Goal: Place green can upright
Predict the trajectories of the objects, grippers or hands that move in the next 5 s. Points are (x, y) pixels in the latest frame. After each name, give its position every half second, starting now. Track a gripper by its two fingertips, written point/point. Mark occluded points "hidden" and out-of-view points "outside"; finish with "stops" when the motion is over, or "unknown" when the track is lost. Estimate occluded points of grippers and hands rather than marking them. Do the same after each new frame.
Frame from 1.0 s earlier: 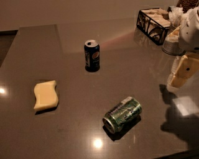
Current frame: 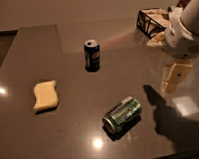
green can: (122, 115) (122, 115) (122, 115) (122, 115) (122, 115) (120, 113) (119, 103) (119, 87) (118, 72) stops
robot gripper: (147, 44)/(164, 95) (129, 55)/(158, 105) (117, 71)/(152, 121) (108, 85)/(146, 134) (104, 92)/(140, 138) (109, 101)/(129, 128) (112, 94)/(123, 114) (113, 78)/(119, 98) (115, 63)/(116, 82) (116, 64)/(114, 81) (117, 65)/(113, 80)

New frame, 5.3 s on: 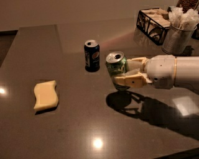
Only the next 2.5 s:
green can: (118, 71) (121, 76) (122, 79) stops
robot gripper: (118, 66)/(112, 79) (120, 72)/(114, 83) (121, 76)/(114, 87) (120, 77)/(114, 88) (120, 78)/(114, 88) (121, 76)/(114, 87)

